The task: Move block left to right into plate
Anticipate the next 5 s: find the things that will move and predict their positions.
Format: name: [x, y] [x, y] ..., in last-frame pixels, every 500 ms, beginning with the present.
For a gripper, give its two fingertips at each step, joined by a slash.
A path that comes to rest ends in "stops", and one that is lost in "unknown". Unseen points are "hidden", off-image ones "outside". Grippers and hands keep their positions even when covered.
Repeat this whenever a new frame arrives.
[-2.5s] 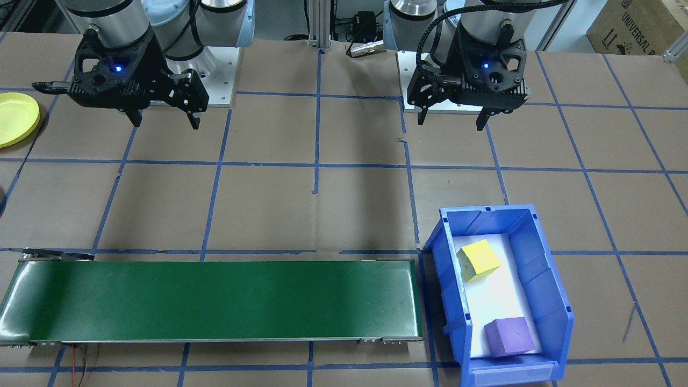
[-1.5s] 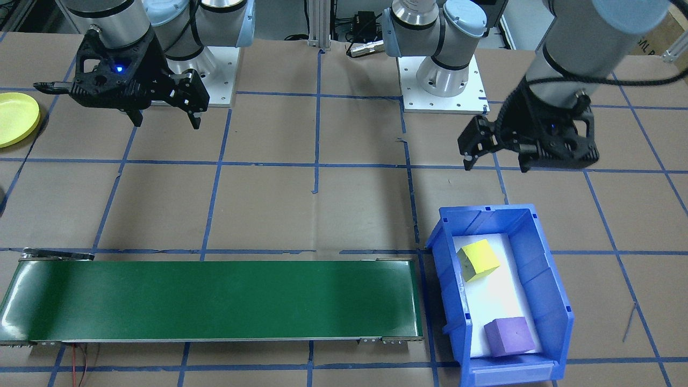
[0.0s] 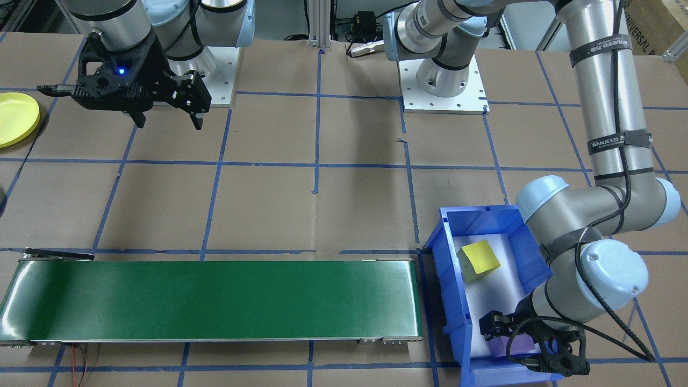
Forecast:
purple block: [509, 336] [518, 324] [528, 312] [465, 301] [393, 292] [377, 293] [361, 294] [344, 294] [326, 295] [308, 295] [290, 295]
left gripper: [141, 127]/[199, 129] [141, 127]/[199, 129] [142, 128]/[200, 130] [141, 128]/[199, 130] [140, 128]/[198, 130] [133, 130]/[192, 132] [95, 168]/[150, 167] [57, 207]/[109, 202] [53, 238]/[98, 228] [56, 267]/[94, 253] [59, 277]/[93, 263]
right gripper: [489, 336]/[531, 342] [497, 323]/[541, 329] [506, 309]/[551, 316] [443, 300]/[487, 307] [372, 292]/[415, 299] [358, 291]/[403, 298] [405, 269]/[453, 276] [452, 247]/[504, 255] [465, 255]/[511, 257] [470, 269]/[510, 264] [468, 270]/[503, 262]

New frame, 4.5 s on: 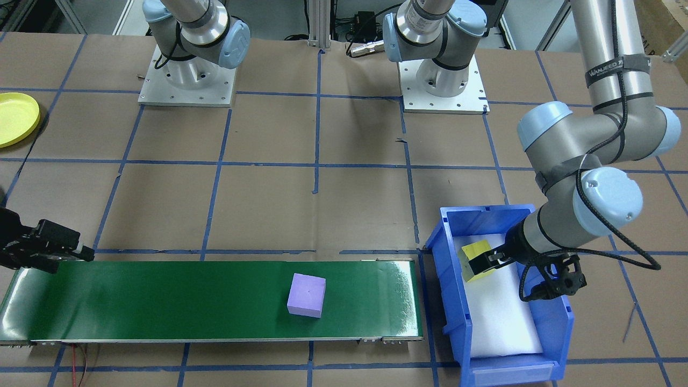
purple block: [306, 295] [289, 295] [271, 296] [254, 296] [236, 296] [218, 296] [200, 296] [183, 296] [165, 296] [147, 296] [129, 296]
yellow block: [478, 260] [478, 260] [478, 260] [462, 265] [441, 271] [421, 277] [403, 281] [385, 285] [367, 288] [350, 289] [332, 289]
left gripper: [56, 270]/[93, 255] [59, 278]/[93, 264] [63, 286]/[93, 272] [68, 287]/[98, 274] [74, 286]/[104, 274] [80, 284]/[109, 274] [82, 284]/[111, 274] [82, 284]/[111, 274] [82, 284]/[111, 274] [80, 288]/[110, 281] [78, 292]/[109, 289]
right gripper: [471, 270]/[510, 264] [467, 270]/[502, 262] [464, 271]/[495, 259] [445, 274]/[479, 266] [422, 279]/[460, 276] [399, 283]/[442, 286] [387, 272]/[435, 277] [380, 256]/[431, 262] [372, 240]/[428, 247] [394, 190]/[451, 197] [414, 144]/[472, 151]

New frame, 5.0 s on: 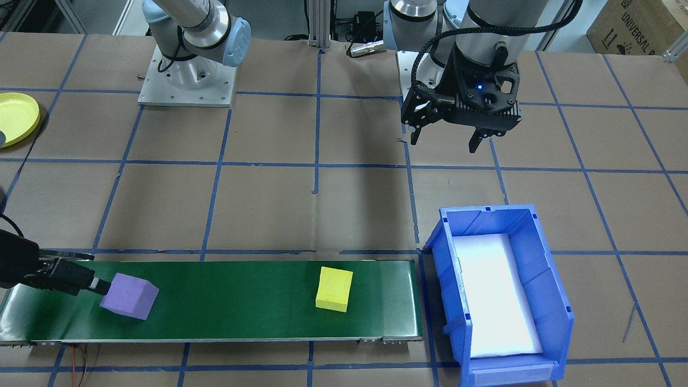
purple block: [130, 296] [112, 296] [95, 296] [77, 297] [39, 283] [2, 270] hidden hidden hidden hidden hidden
yellow block: [333, 289] [317, 289] [300, 289] [283, 289] [265, 289] [248, 289] [231, 290] [214, 290] [196, 290] [179, 290] [162, 290]
left gripper: [79, 291]/[110, 288] [77, 295]/[106, 294] [76, 298]/[103, 299] [75, 301]/[100, 305] [38, 287]/[62, 285] [2, 273]/[24, 264] outside outside outside outside outside
right gripper: [414, 144]/[472, 152] [418, 141]/[476, 149] [422, 138]/[480, 146] [426, 136]/[485, 143] [424, 136]/[483, 143] [423, 136]/[480, 143] [423, 134]/[480, 142] [423, 136]/[480, 144] [423, 138]/[480, 145] stops

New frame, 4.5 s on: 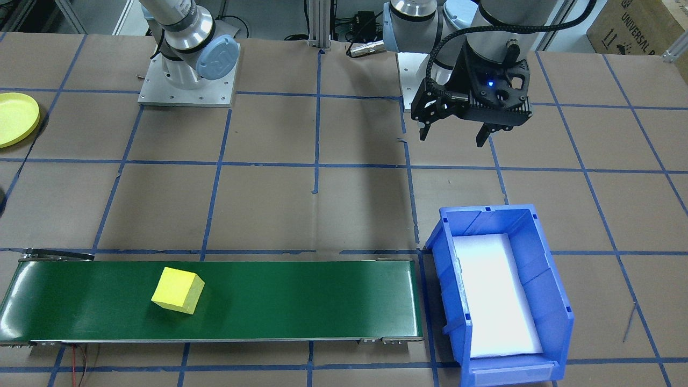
yellow block: [177, 290] [160, 290] [143, 290] [129, 290] [114, 290] [90, 285] [47, 268] [17, 237] [10, 181] [2, 126] [5, 121]
left gripper: outside outside [68, 297]/[95, 302] [79, 296]/[106, 302] [91, 295]/[116, 303] [85, 289]/[111, 296] [42, 270]/[69, 274] [15, 259]/[44, 260] outside outside outside
right gripper: [423, 140]/[479, 147] [421, 142]/[477, 149] [419, 144]/[474, 150] [421, 142]/[477, 149] [422, 140]/[480, 147] [425, 136]/[484, 143] [431, 126]/[490, 132] [434, 120]/[494, 126] stops

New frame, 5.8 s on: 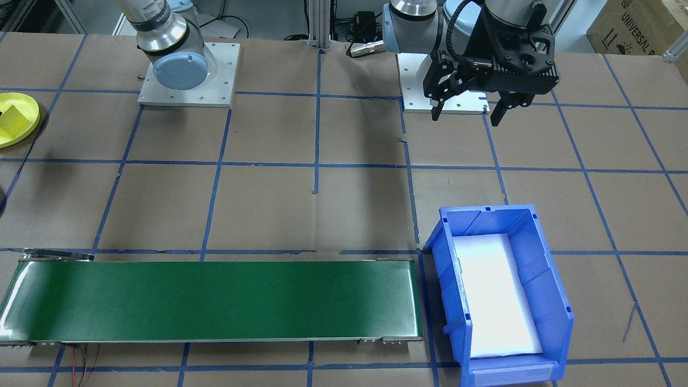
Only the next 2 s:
left gripper: outside outside outside [112, 132]/[171, 139] [139, 124]/[195, 129]

